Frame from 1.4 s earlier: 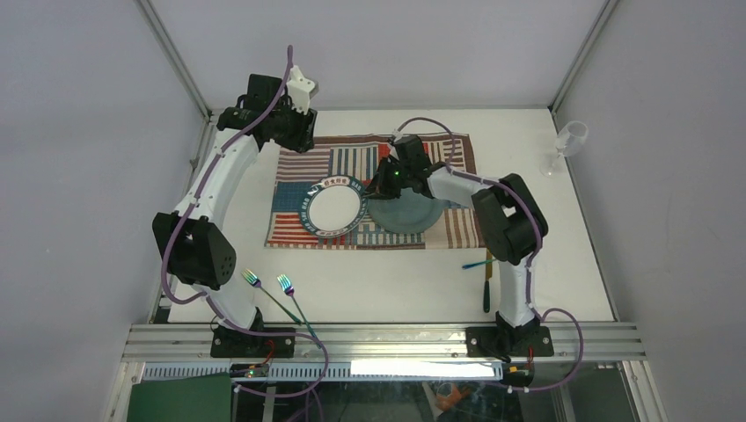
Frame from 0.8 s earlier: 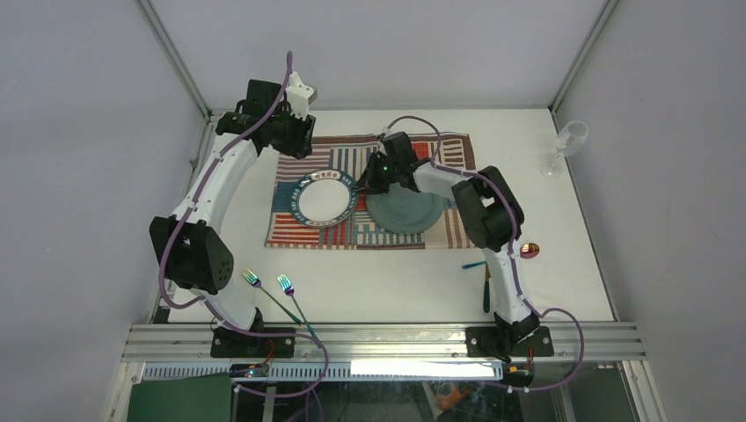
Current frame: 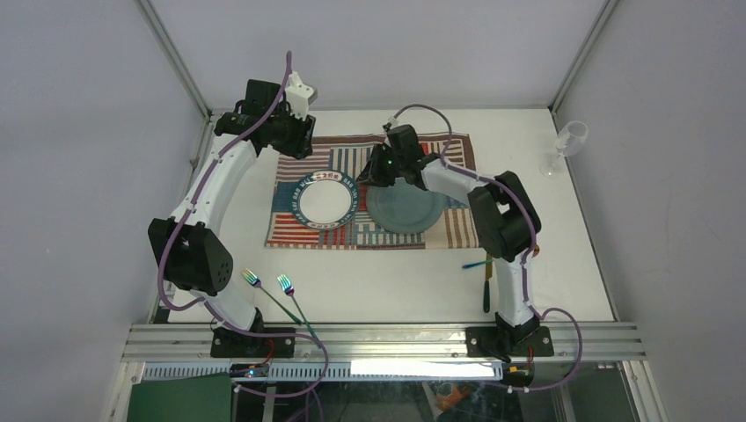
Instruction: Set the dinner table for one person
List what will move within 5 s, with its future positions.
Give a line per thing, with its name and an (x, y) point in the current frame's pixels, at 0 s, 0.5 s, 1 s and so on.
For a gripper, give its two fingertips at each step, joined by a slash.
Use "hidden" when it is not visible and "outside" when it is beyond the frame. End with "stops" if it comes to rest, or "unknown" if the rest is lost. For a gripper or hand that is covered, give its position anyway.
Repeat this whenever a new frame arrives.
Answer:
robot's left gripper: (300, 147)/(311, 152) (302, 148)/(313, 154) (309, 150)/(320, 155) (312, 154)/(323, 159) (311, 159)/(322, 164) (312, 168)/(322, 174) (306, 166)/(316, 172) (304, 168)/(314, 173) (302, 168)/(311, 173) (303, 171)/(312, 176) (303, 176)/(312, 181)
robot's right gripper: (357, 181)/(360, 182) (402, 181)/(408, 183) (464, 230)/(475, 236) (473, 211)/(487, 221) (578, 79)/(593, 93) (573, 141)/(584, 151) (589, 139)/(599, 150) (584, 129)/(594, 140) (557, 143)/(567, 152) (555, 134)/(570, 144) (561, 121)/(579, 127)

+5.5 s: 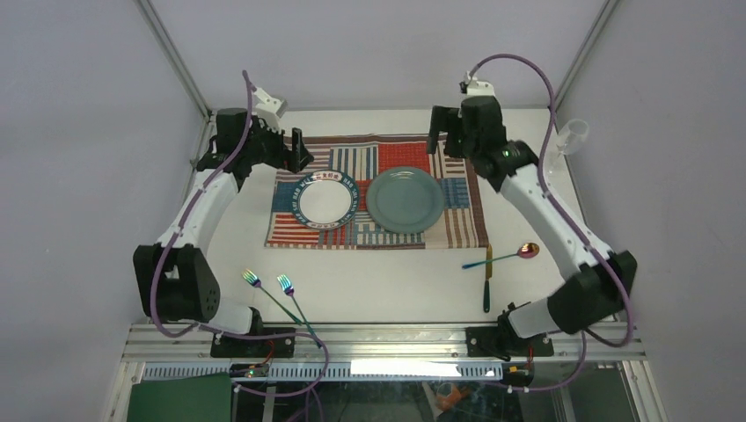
robot's left gripper: (287, 148)/(313, 157) (270, 139)/(302, 147) (267, 137)/(299, 145) (267, 139)/(299, 148) (269, 140)/(301, 149) (262, 129)/(296, 139) (261, 138)/(294, 146) (275, 158)/(304, 163) (282, 153)/(310, 159) (284, 153)/(312, 162) (286, 168)/(313, 177)
robot's right gripper: (433, 139)/(469, 141) (486, 189)/(519, 194) (485, 197)/(516, 202) (490, 197)/(521, 203) (490, 195)/(521, 202) (490, 195)/(521, 202) (490, 194)/(521, 201) (508, 149)/(545, 150) (589, 104)/(638, 109) (578, 155)/(616, 168) (574, 139)/(606, 154)

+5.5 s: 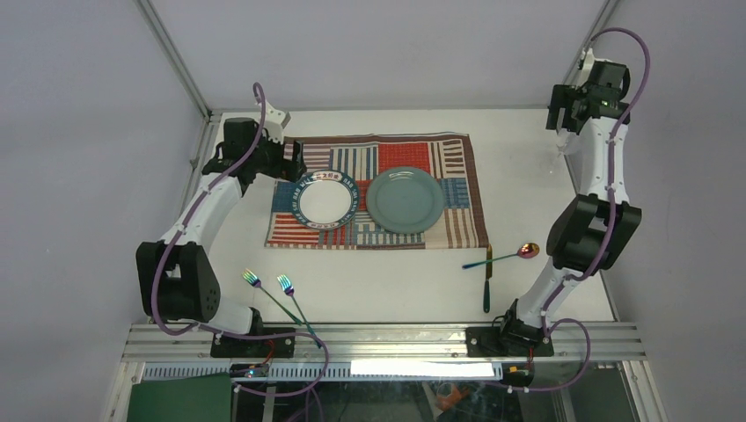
clear wine glass: (565, 146) (565, 146) (565, 146) (565, 146) (565, 146) (565, 146) (565, 146) (565, 146) (564, 142) (539, 133) (495, 142)
robot's right gripper: (557, 125)/(594, 127) (555, 128)/(590, 128) (549, 117)/(583, 116) (534, 129)/(566, 127) (534, 125)/(568, 123) (539, 125)/(574, 122) (551, 135)/(585, 134) (568, 132)/(568, 132) (560, 131)/(560, 131) (546, 98)/(547, 98) (488, 129)/(488, 129)

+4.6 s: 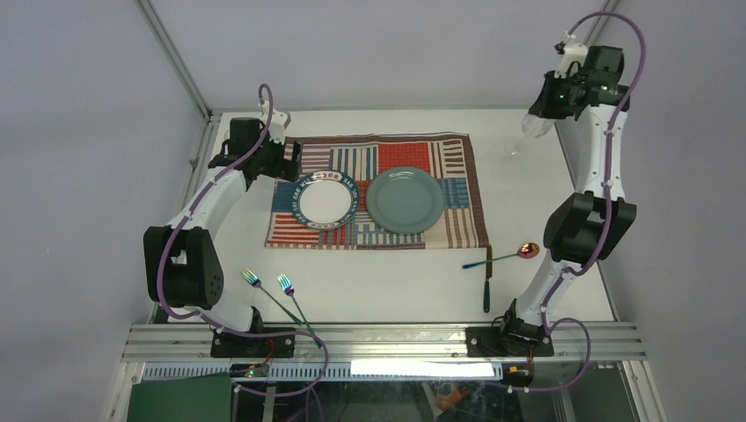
clear wine glass: (530, 131) (483, 146) (460, 143) (445, 140) (443, 135) stops
robot's left gripper: (271, 161)/(301, 170) (274, 165)/(303, 174) (274, 165)/(303, 174) (274, 165)/(303, 174) (274, 166)/(303, 175) (274, 166)/(303, 175) (274, 166)/(303, 175) (274, 167)/(303, 175) (274, 168)/(303, 176) (260, 113)/(277, 118) (245, 139)/(265, 145)
robot's right gripper: (532, 111)/(532, 111) (481, 128)/(481, 128) (458, 126)/(458, 126) (440, 124)/(440, 124) (439, 120)/(439, 120) (435, 123)/(437, 123) (425, 125)/(451, 117) (419, 120)/(444, 111) (419, 110)/(446, 99) (450, 120)/(481, 107) (474, 145)/(507, 134)

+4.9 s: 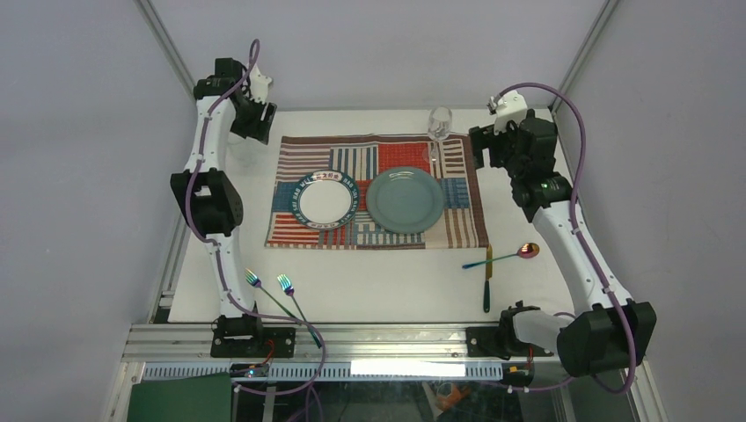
clear glass tumbler: (241, 150) (241, 150) (241, 150) (241, 150) (249, 146) (264, 139) (281, 138) (301, 144) (309, 139) stops
robot's left gripper: (246, 136)/(266, 142) (230, 143)/(251, 148) (232, 138)/(252, 144) (239, 144)/(257, 149) (248, 150)/(249, 150) (265, 141)/(266, 141) (291, 133)/(293, 133) (312, 146)/(314, 146) (320, 143)/(321, 144) (306, 133)/(330, 145) (298, 119)/(325, 132)
robot's right gripper: (474, 144)/(507, 133) (471, 150)/(504, 140) (471, 151)/(504, 141) (472, 153)/(505, 143) (472, 156)/(504, 146) (471, 158)/(503, 148) stops

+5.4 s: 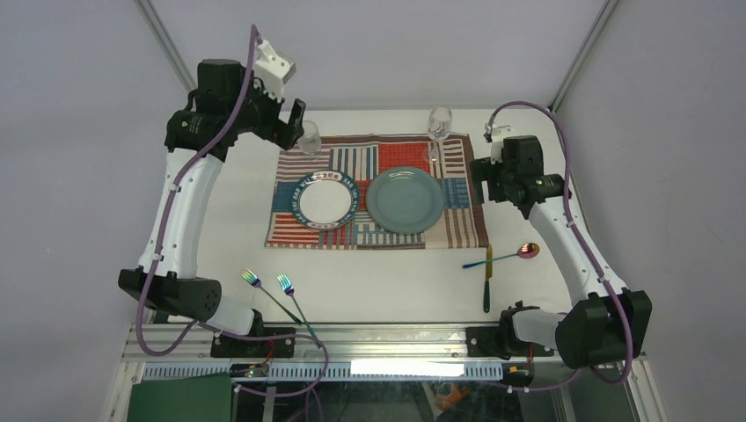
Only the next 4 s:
robot's left gripper: (272, 111)/(304, 131) (330, 191)/(343, 212) (325, 208)/(336, 231) (324, 208)/(336, 230) (327, 206)/(338, 227) stops
robot's right gripper: (477, 193)/(508, 187) (484, 233)/(510, 227) (490, 274)/(514, 260) (484, 284)/(508, 270) (482, 284)/(503, 269) (485, 279)/(496, 271) (484, 287)/(498, 276) (479, 278)/(496, 264) (484, 287)/(498, 272)

